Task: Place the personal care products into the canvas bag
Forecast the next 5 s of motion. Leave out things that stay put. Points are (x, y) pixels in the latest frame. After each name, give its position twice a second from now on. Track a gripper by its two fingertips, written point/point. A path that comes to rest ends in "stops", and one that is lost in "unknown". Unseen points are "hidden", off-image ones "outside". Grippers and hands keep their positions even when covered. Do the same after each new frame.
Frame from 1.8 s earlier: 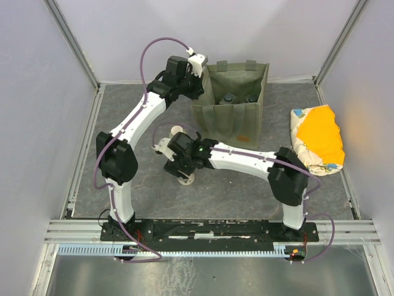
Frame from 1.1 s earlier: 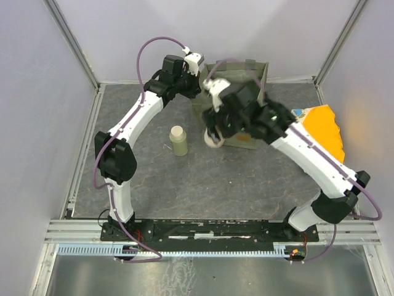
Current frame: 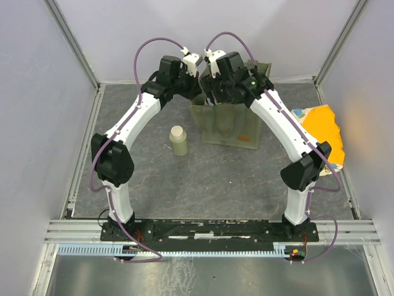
white bottle: (212, 100) (211, 108) hidden hidden hidden hidden hidden hidden hidden hidden hidden
robot's right gripper: (208, 100)/(224, 92) (208, 106)/(224, 100) (213, 114)/(228, 111) (212, 120)/(228, 117) (210, 114)/(228, 111) (216, 95)/(238, 88) (197, 152)/(213, 136) (180, 158)/(191, 141) (172, 150)/(183, 133) (173, 147)/(184, 130) (173, 146)/(183, 132)

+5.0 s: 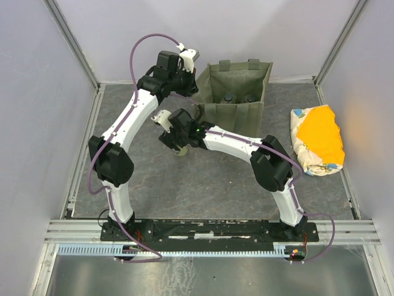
green bottle with cream cap: (179, 141) (179, 142) (194, 156) (213, 152) (224, 108) (225, 89) (236, 110) hidden hidden hidden hidden
robot's right gripper: (173, 146)/(182, 132) (175, 146)/(183, 133) (187, 160)/(196, 147) (210, 155)/(222, 142) (220, 103)/(237, 92) (221, 84)/(237, 75) (234, 109)/(249, 99) (234, 119)/(249, 111) (233, 126)/(247, 119) (232, 129)/(246, 123) (232, 117)/(250, 108)

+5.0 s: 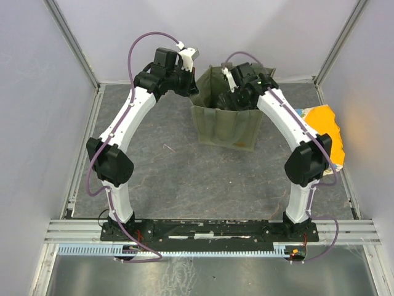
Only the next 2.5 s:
robot's left gripper: (197, 91)/(197, 91) (189, 83)/(202, 88) (172, 77)/(191, 83) (142, 91)/(165, 94) (131, 96)/(155, 96) (130, 98)/(154, 98)
robot's right gripper: (232, 118)/(250, 109) (242, 103)/(264, 92) (250, 103)/(274, 95) (264, 103)/(290, 97) (266, 105)/(293, 100) (268, 106)/(295, 102)

